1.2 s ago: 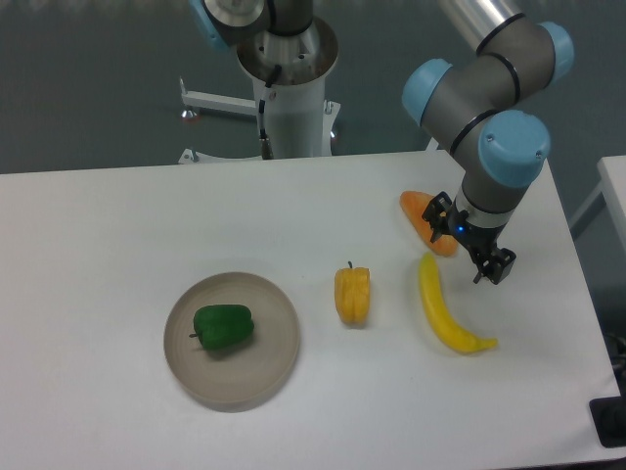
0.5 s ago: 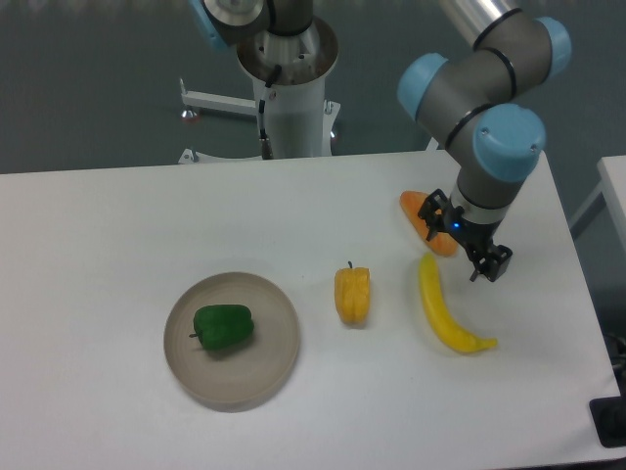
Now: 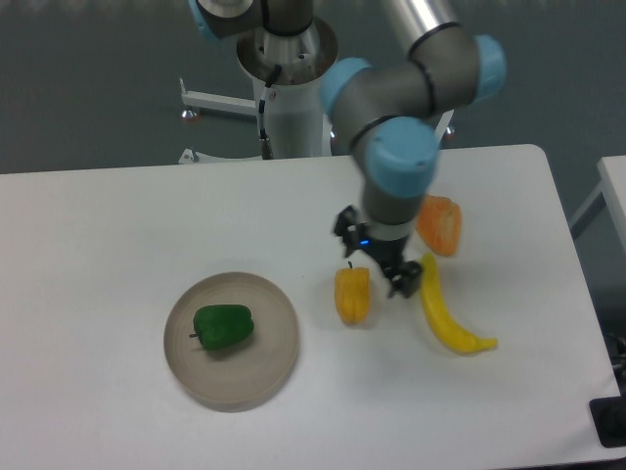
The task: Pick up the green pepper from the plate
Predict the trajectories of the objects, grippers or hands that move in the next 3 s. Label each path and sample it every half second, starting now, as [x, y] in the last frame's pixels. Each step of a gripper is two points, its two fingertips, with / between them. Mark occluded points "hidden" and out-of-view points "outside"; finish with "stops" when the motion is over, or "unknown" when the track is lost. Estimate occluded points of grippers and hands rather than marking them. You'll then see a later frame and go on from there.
green bell pepper: [223, 327] [223, 327] [223, 327] [223, 327] [261, 311] [330, 283] [377, 264]
gripper: [394, 291]/[354, 254] [294, 330]/[257, 292] [242, 337]/[216, 293] [233, 339]/[212, 295] [226, 328]/[225, 326] [296, 291]/[293, 288] [413, 259]/[407, 255]

